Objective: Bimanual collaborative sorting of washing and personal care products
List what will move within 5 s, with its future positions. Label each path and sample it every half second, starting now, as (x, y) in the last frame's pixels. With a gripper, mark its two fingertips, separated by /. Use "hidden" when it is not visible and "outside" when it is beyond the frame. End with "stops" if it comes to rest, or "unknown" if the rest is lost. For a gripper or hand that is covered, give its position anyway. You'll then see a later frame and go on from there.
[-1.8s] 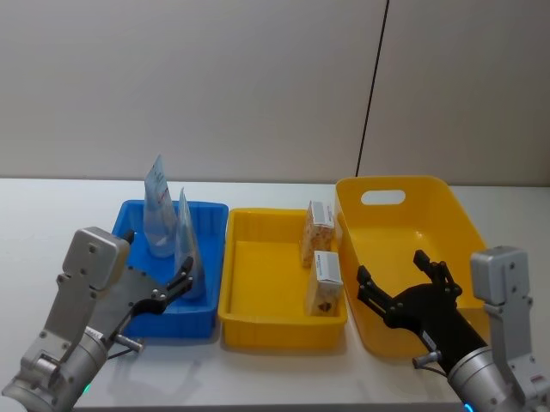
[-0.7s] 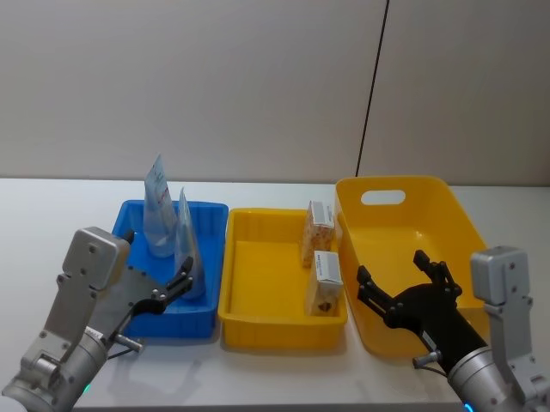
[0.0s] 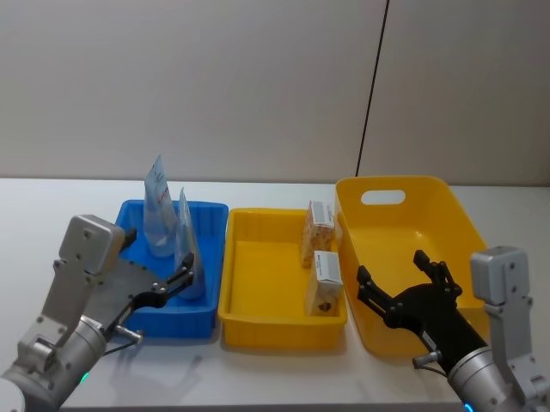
light blue tube: (189, 249) (189, 249) (189, 249) (189, 249) (190, 248) (194, 246) (194, 240) (181, 221) (176, 188) (211, 183) (248, 203)
robot's left gripper: (136, 232)/(190, 258) (144, 234)/(193, 256) (159, 226)/(205, 245) (171, 223)/(216, 237) (179, 224)/(223, 236) (188, 226)/(219, 234) (196, 227)/(209, 231) (175, 202)/(186, 206) (170, 167)/(180, 171) (208, 163)/(218, 168) (250, 184)/(259, 190)

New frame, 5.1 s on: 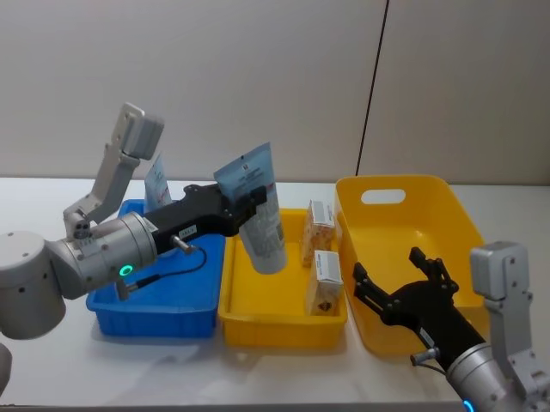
light blue tube: (254, 207) (265, 214) (267, 216) (267, 216) (267, 216) (267, 216) (267, 217) (268, 218) (294, 205) (321, 192) (389, 166)
robot's left gripper: (255, 187)/(263, 192) (265, 193)/(273, 199) (268, 195)/(276, 201) (269, 196)/(277, 201) (269, 196)/(278, 201) (269, 196)/(278, 201) (269, 196)/(277, 201) (269, 195)/(279, 202) (262, 188)/(290, 207) (257, 186)/(294, 211) (257, 186)/(294, 211)
robot's right gripper: (356, 266)/(411, 249) (327, 252)/(380, 234) (299, 260)/(350, 237) (278, 262)/(328, 233) (255, 253)/(304, 220) (239, 251)/(286, 218) (238, 246)/(271, 222) (241, 242)/(262, 226) (252, 238)/(269, 226) (301, 212)/(318, 203) (370, 179)/(387, 173)

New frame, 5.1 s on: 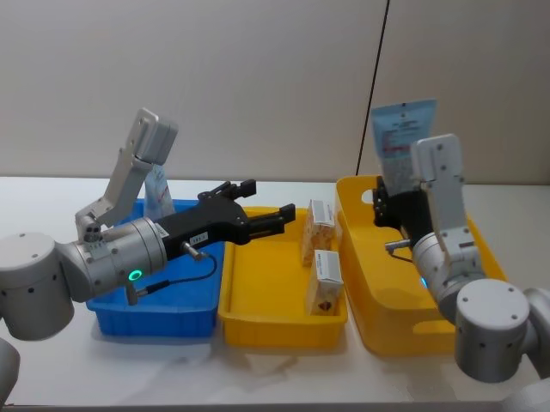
light blue tube: (403, 161) (433, 181) (443, 194) (434, 223) (430, 243) (429, 259) (427, 275) (439, 285) (434, 283) (434, 286) (431, 287)
robot's left gripper: (256, 186)/(294, 211) (257, 186)/(294, 211) (257, 186)/(294, 211) (257, 186)/(294, 211) (257, 186)/(294, 211) (257, 186)/(294, 211) (257, 186)/(294, 211) (257, 186)/(294, 211) (257, 186)/(294, 211) (252, 190)/(290, 215) (217, 208)/(260, 235)
robot's right gripper: (381, 177)/(399, 173) (413, 199)/(431, 197) (421, 217)/(438, 216) (411, 223)/(451, 221) (405, 226)/(459, 223) (405, 226)/(460, 223) (405, 223)/(459, 220) (400, 194)/(456, 192) (395, 176)/(452, 173) (393, 179)/(450, 175) (379, 218)/(435, 208)

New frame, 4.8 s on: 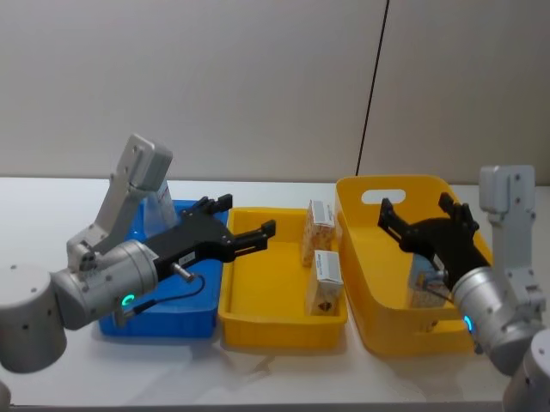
robot's left gripper: (233, 200)/(274, 227) (196, 216)/(242, 244) (160, 227)/(211, 255) (134, 233)/(189, 261) stops
robot's right gripper: (385, 201)/(441, 194) (368, 246)/(424, 233) (360, 269)/(415, 252) (360, 269)/(416, 252) (345, 272)/(399, 255) (314, 277)/(368, 261) (304, 278)/(357, 263) (298, 278)/(350, 265) (294, 283)/(345, 271) (296, 290)/(347, 279) (297, 288)/(348, 278)

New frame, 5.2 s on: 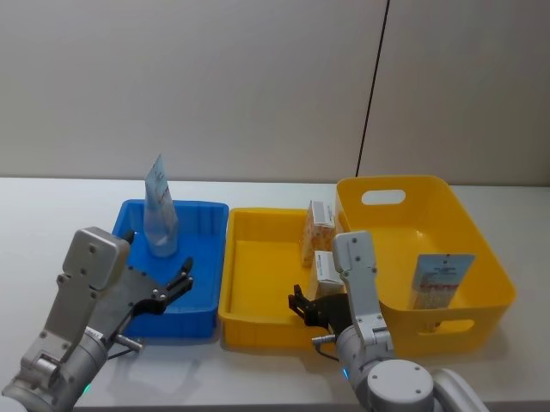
white soap box: (324, 284) (324, 284) (321, 284) (316, 260) (310, 235) (357, 201) (404, 167) (415, 174) (410, 190) (403, 215) (397, 264)
robot's right gripper: (298, 287)/(349, 277) (303, 285)/(343, 277) (314, 283)/(332, 279) (314, 273)/(326, 271) (309, 234)/(322, 232) (343, 179)/(356, 178) (405, 159)/(419, 160) (421, 175)/(435, 175) (406, 189)/(420, 189) (401, 200)/(414, 200) (386, 202)/(426, 203)

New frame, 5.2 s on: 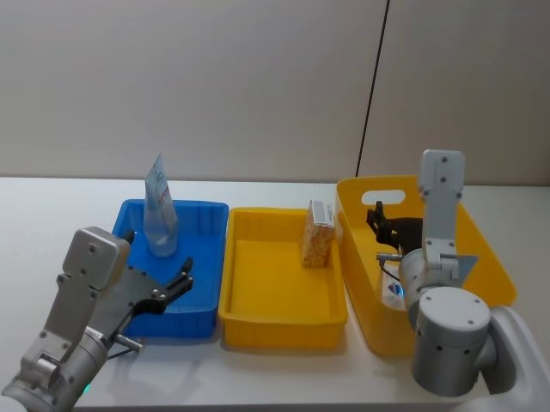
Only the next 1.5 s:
robot's right gripper: (380, 203)/(432, 204) (377, 196)/(433, 197) (375, 170)/(432, 174) (375, 188)/(433, 188)

